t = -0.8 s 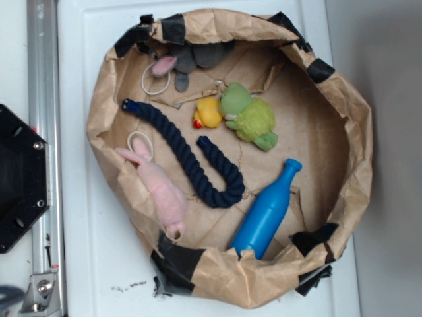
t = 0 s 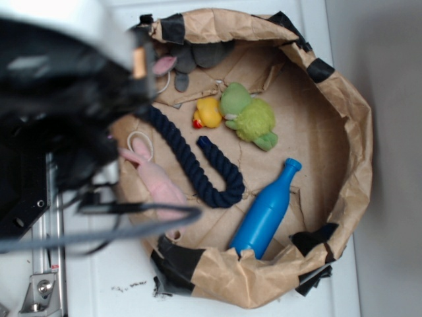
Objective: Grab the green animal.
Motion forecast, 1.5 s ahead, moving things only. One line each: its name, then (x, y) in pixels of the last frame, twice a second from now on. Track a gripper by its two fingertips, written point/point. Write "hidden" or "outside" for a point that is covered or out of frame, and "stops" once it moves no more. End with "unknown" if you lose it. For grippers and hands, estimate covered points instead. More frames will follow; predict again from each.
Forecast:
dark blue rope: (193, 162) (193, 162) (198, 158) (201, 155)
robot's right gripper: (81, 66)/(84, 163) (226, 74)/(212, 146) (249, 104)/(219, 154) (272, 99)/(242, 135)

